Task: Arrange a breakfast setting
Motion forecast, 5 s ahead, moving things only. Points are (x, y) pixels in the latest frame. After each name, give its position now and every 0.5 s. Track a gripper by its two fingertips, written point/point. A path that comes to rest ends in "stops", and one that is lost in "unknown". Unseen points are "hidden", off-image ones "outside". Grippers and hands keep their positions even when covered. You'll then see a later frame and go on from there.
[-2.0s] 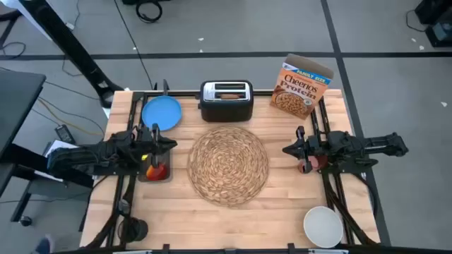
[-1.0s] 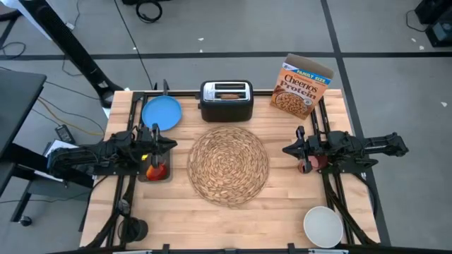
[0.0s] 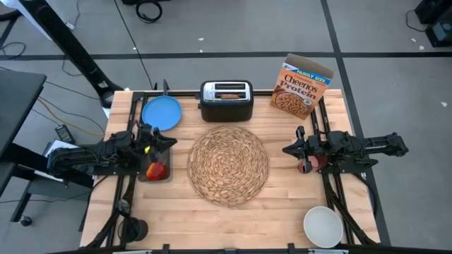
blue plate: (162, 113) (162, 113) (162, 113) (162, 113) (162, 113) (162, 113) (164, 112) (173, 105) (192, 144) (206, 175) (208, 178)
robot's left gripper: (177, 140)/(177, 141) (174, 130)/(174, 131) (180, 124)/(181, 125) (173, 121)/(179, 124) (171, 122)/(178, 126) (172, 124)/(175, 127) (176, 124)/(176, 125) (177, 119)/(177, 119) (195, 168)/(195, 169) (205, 203)/(205, 203) (203, 201)/(203, 202)
robot's right gripper: (282, 150)/(281, 149) (282, 150)/(281, 149) (284, 145)/(284, 144) (288, 123)/(288, 123) (284, 116)/(284, 116) (278, 112)/(278, 111) (279, 99)/(279, 97) (275, 106)/(276, 99) (262, 147)/(262, 139) (264, 190)/(265, 183) (294, 238)/(296, 231)

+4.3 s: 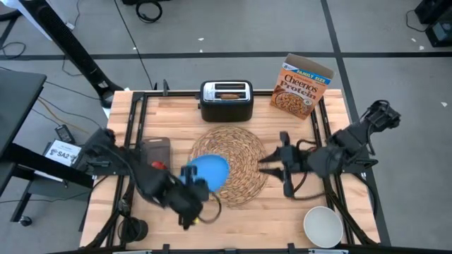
blue plate: (205, 174) (207, 177) (209, 180) stops
white bowl: (323, 226) (323, 226) (323, 226) (323, 226) (323, 226) (322, 228) (313, 230) (293, 228) (259, 190) (238, 157) (236, 152)
robot's left gripper: (201, 197)/(201, 198) (205, 202)/(205, 203) (205, 202)/(205, 202) (208, 201)/(208, 203) (204, 203)/(203, 211) (198, 197)/(197, 208) (185, 170)/(186, 181) (178, 157)/(180, 169) (181, 158)/(183, 170) (171, 164)/(173, 175) (171, 163)/(174, 174)
robot's right gripper: (258, 172)/(258, 164) (284, 222)/(285, 215) (302, 243)/(304, 236) (310, 243)/(313, 234) (310, 240)/(319, 231) (303, 235)/(312, 230) (300, 229)/(304, 227) (295, 245)/(296, 244) (248, 200)/(248, 200) (252, 168)/(252, 168) (247, 164)/(247, 164)

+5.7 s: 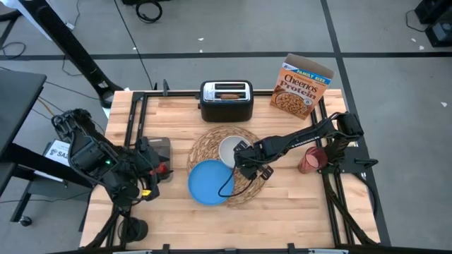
red translucent cup: (312, 160) (312, 160) (312, 160) hidden hidden (312, 160) hidden (274, 123) (262, 119) stops
robot's left gripper: (170, 160)/(173, 171) (170, 160)/(173, 171) (172, 155)/(175, 165) (177, 151)/(181, 162) (180, 153)/(183, 165) (180, 154)/(183, 165) (187, 153)/(190, 164) (192, 120)/(197, 128) (190, 105)/(195, 113) (198, 98)/(203, 108) (197, 98)/(203, 109)
robot's right gripper: (248, 165)/(246, 164) (249, 162)/(245, 158) (259, 160)/(258, 154) (296, 167)/(304, 160) (305, 169)/(312, 162) (305, 169)/(307, 167) (295, 154)/(296, 153) (270, 131)/(270, 131) (267, 128)/(267, 128) (266, 128)/(265, 127) (266, 127)/(264, 123)

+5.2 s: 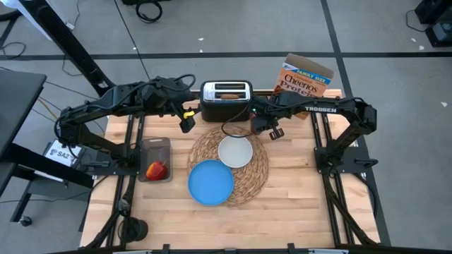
robot's left gripper: (196, 99)/(202, 109) (195, 98)/(201, 108) (196, 98)/(201, 108) (195, 97)/(201, 108) (197, 97)/(202, 107) (215, 99)/(218, 109) (225, 91)/(227, 97) (225, 94)/(226, 101) (225, 95)/(226, 98) stops
robot's right gripper: (264, 124)/(262, 120) (265, 124)/(264, 121) (264, 123)/(263, 120) (261, 122)/(260, 117) (259, 121)/(258, 116) (263, 113)/(263, 107) (264, 105)/(265, 100) (252, 105)/(253, 100) (247, 102)/(249, 96) stops

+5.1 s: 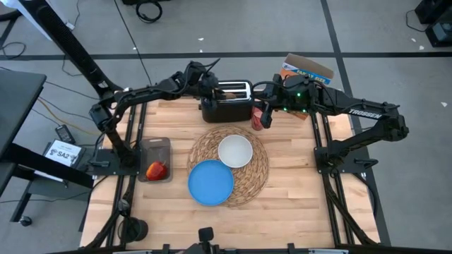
slice of toast: (225, 97) (222, 104) (218, 111) (215, 118) (214, 171) (212, 188) (209, 183) stops
robot's left gripper: (225, 94)/(225, 97) (225, 94)/(225, 96) (226, 85)/(226, 86) (213, 115)/(213, 116) (216, 181)/(216, 182) (212, 184)/(212, 185) (209, 178)/(210, 179) (207, 169)/(209, 176) (192, 162)/(196, 172) (159, 155)/(165, 161) (163, 157)/(169, 163)
robot's right gripper: (247, 102)/(249, 97) (247, 102)/(249, 97) (249, 103)/(251, 97) (255, 117)/(255, 110) (256, 155)/(255, 149) (252, 183)/(252, 177) (246, 186)/(246, 180) (245, 184)/(245, 177) (241, 173)/(241, 167) (242, 177)/(242, 170) (242, 178)/(242, 172)

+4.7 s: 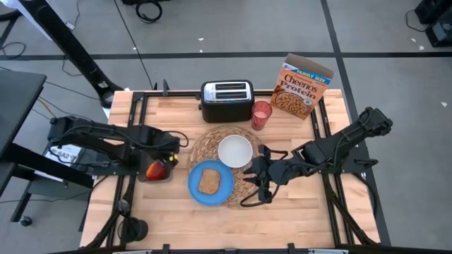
red apple: (157, 171) (158, 171) (157, 171) (162, 162) (170, 147) (193, 139) (203, 141) stops
robot's left gripper: (161, 156)/(168, 161) (164, 159)/(170, 165) (164, 162)/(169, 167) (162, 165)/(163, 165) (167, 148)/(167, 149) (197, 131)/(198, 132) (210, 134)/(211, 134) stops
robot's right gripper: (243, 179)/(243, 173) (242, 177)/(243, 171) (243, 177)/(244, 171) (243, 177)/(244, 171) (243, 177)/(244, 171) (249, 171)/(249, 165) (263, 157)/(264, 151) stops

